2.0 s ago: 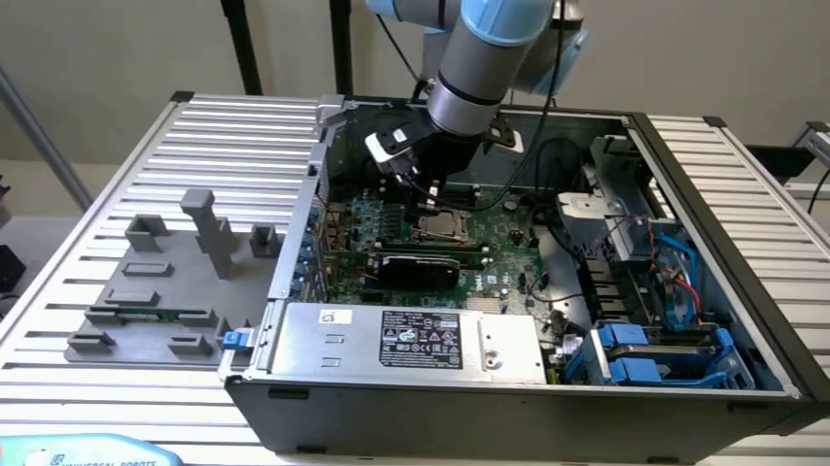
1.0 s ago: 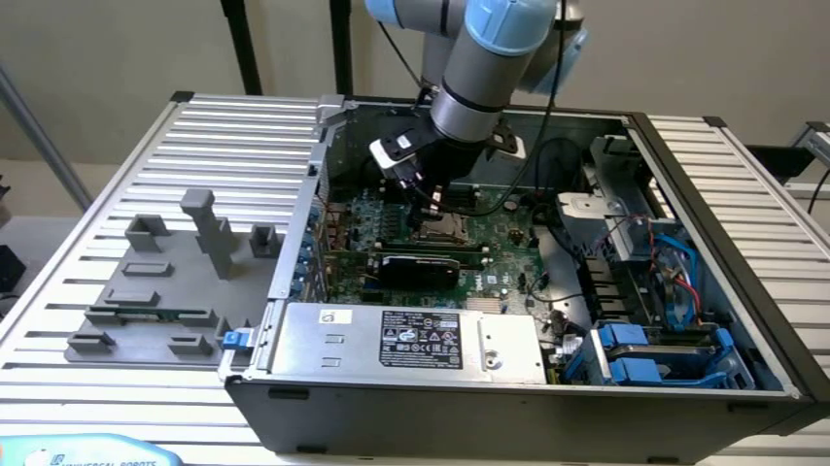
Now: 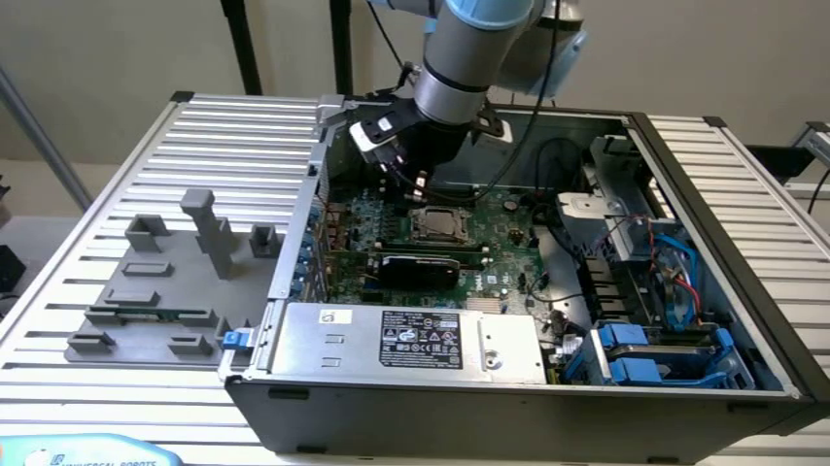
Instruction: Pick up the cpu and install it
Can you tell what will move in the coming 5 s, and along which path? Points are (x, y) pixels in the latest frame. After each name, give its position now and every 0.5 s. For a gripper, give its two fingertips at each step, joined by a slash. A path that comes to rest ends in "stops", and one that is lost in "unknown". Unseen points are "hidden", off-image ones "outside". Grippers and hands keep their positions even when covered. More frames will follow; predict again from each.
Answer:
gripper: (399, 216)/(399, 215) (386, 212)/(386, 212) (380, 209)/(380, 209) (379, 207)/(379, 207) (380, 205)/(380, 205) (380, 202)/(380, 202) (380, 197)/(380, 197) (380, 192)/(380, 192) stops

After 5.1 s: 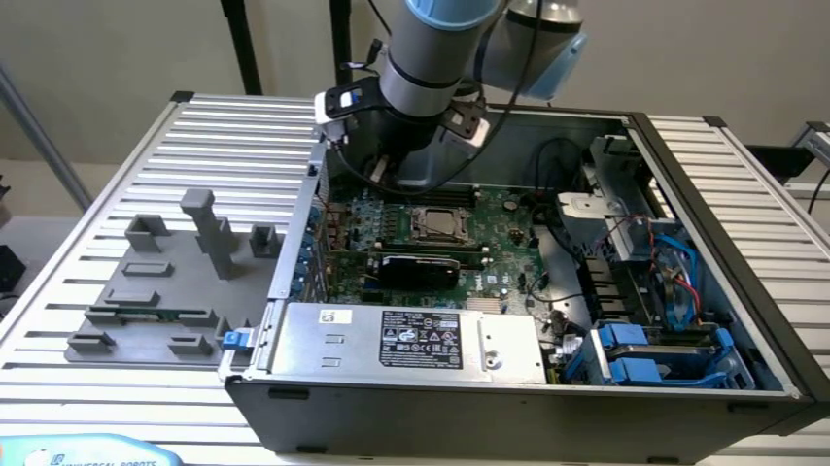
gripper: (381, 189)/(381, 189) (382, 185)/(382, 185) (383, 184)/(383, 184) (381, 185)/(381, 185) (382, 180)/(382, 180) (385, 177)/(385, 177) (394, 177)/(394, 177) (408, 178)/(408, 178) (410, 184)/(410, 183) (414, 189)/(414, 188) (416, 193)/(416, 193)

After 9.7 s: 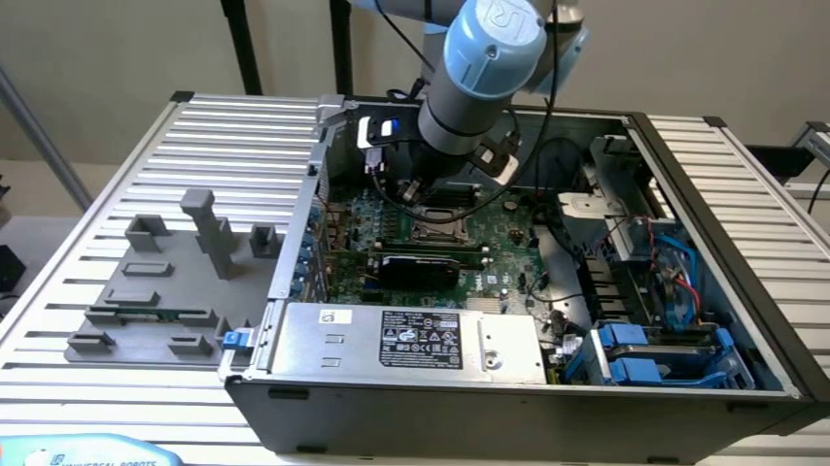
gripper: (415, 196)/(415, 195) (416, 197)/(416, 197) (418, 198)/(418, 198) (419, 199)/(419, 199) (422, 199)/(422, 198) (423, 199)/(423, 198) (424, 199)/(425, 199) (426, 200)/(426, 200) stops

